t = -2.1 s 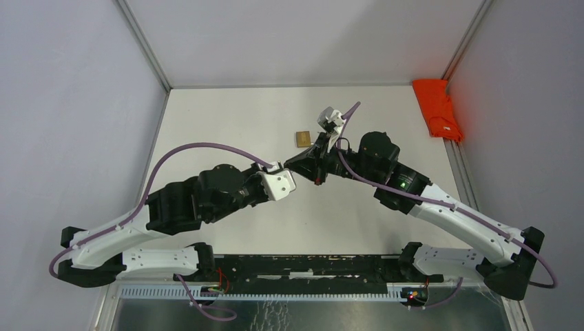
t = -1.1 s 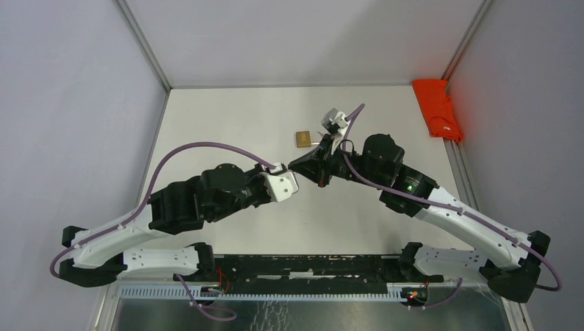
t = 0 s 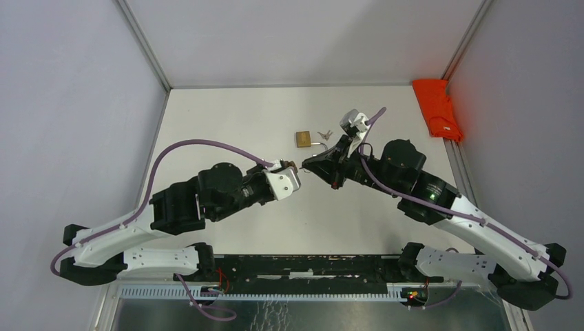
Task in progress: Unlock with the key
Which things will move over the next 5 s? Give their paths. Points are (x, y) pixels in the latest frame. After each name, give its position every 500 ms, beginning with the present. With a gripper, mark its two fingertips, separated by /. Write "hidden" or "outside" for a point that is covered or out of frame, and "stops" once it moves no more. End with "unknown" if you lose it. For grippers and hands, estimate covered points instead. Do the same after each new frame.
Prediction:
small brass padlock: (286, 170) (287, 180) (289, 189) (284, 185) (279, 175) (278, 173) stops
small silver key: (303, 168) (303, 170) (301, 173) (299, 177) (299, 180) (295, 175) (291, 172) stops
robot's left gripper: (291, 169)/(292, 170) (290, 177)/(291, 178) (296, 190)/(296, 192) (284, 186)/(284, 187) (284, 174)/(284, 175) stops
robot's right gripper: (304, 161)/(304, 161) (306, 161)/(306, 161) (301, 167)/(301, 167) (301, 169)/(301, 169) (299, 173)/(299, 173) (296, 168)/(296, 168) (291, 165)/(291, 165) stops

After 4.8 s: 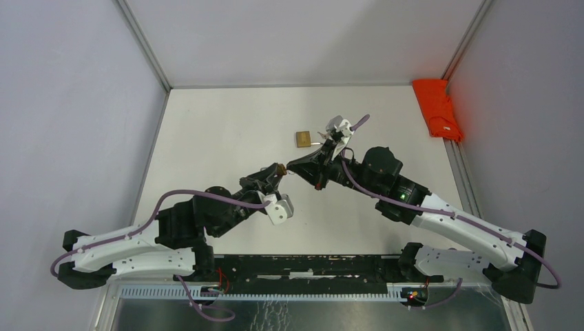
robot's right gripper: (288, 163)/(288, 163) (287, 162)/(287, 162) (285, 163)/(285, 163) (283, 161)/(284, 161) (280, 169)/(287, 159) (288, 170)/(300, 154) (300, 153)/(300, 153) (306, 149)/(306, 149) (322, 156)/(325, 153) (295, 170)/(297, 167) (292, 168)/(292, 168)

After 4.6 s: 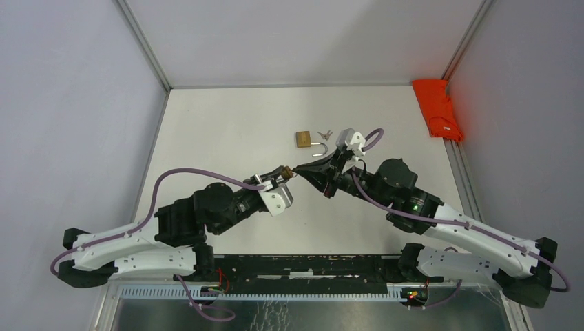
small silver key: (295, 171) (291, 171) (289, 170) (287, 173) (291, 173) (293, 174) (291, 171) (289, 168) (287, 160) stops
robot's left gripper: (287, 173)/(287, 174) (284, 174)/(284, 175) (282, 174)/(282, 175) (279, 177)/(280, 178) (283, 174)/(284, 175) (286, 175)/(286, 176) (286, 176)/(287, 177) (282, 173)/(283, 174) (282, 164)/(283, 164) stops
robot's right gripper: (295, 169)/(296, 168) (291, 167)/(291, 167) (289, 167)/(289, 167) (283, 172)/(283, 172) (289, 175)/(294, 167) (298, 168)/(303, 162) (289, 171)/(289, 170) (284, 167)/(284, 167) (285, 158)/(285, 158) stops

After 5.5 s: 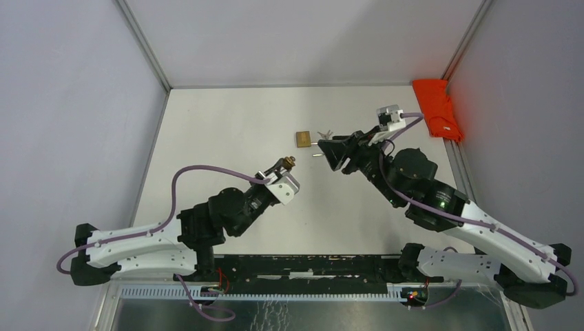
small brass padlock: (284, 166) (308, 179) (324, 187) (318, 187) hidden hidden hidden hidden (320, 190) stops
small silver key: (292, 159) hidden hidden hidden hidden hidden hidden hidden hidden hidden (322, 180)
robot's left gripper: (288, 164)/(289, 165) (313, 179)/(314, 179) (332, 186)/(333, 186) (319, 177)/(320, 178) (311, 164)/(312, 164) (309, 174)/(310, 174) (316, 183)/(316, 183) (321, 184)/(321, 184) (321, 184)/(327, 188) (325, 175)/(331, 178) (279, 124)/(290, 127)
robot's right gripper: (320, 140)/(333, 137) (361, 147)/(376, 146) (363, 151)/(379, 150) (356, 156)/(372, 155) (355, 158)/(371, 156) (356, 161)/(372, 160) (356, 162)/(372, 160) (354, 163)/(370, 161) (347, 165)/(368, 161) (347, 164)/(369, 161) (333, 154)/(364, 148)

